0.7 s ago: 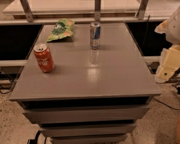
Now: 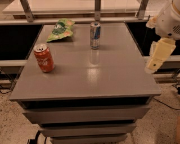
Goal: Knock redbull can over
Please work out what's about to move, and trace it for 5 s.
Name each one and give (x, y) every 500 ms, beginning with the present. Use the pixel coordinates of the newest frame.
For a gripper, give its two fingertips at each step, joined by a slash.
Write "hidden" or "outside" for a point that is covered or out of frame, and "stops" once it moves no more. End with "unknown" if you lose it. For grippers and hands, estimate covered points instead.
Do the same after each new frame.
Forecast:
robot gripper: (148, 71)/(147, 25) (134, 57)/(133, 18) (125, 50)/(127, 16) (119, 48)/(123, 18) (112, 49)/(118, 22) (108, 49)/(115, 24) (104, 49)/(112, 26) (100, 48)/(108, 27) (94, 49)/(104, 29) (89, 49)/(99, 30) (86, 44)/(95, 30)

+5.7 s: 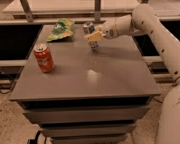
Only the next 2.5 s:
blue and silver Red Bull can: (91, 36) (93, 34) (98, 34) (108, 38) (115, 40) (113, 45)
robot gripper: (85, 38)/(91, 30) (88, 39)/(91, 30) (94, 41)/(96, 32) (104, 45)/(105, 36) (112, 48)/(113, 38) (114, 55)/(113, 36)

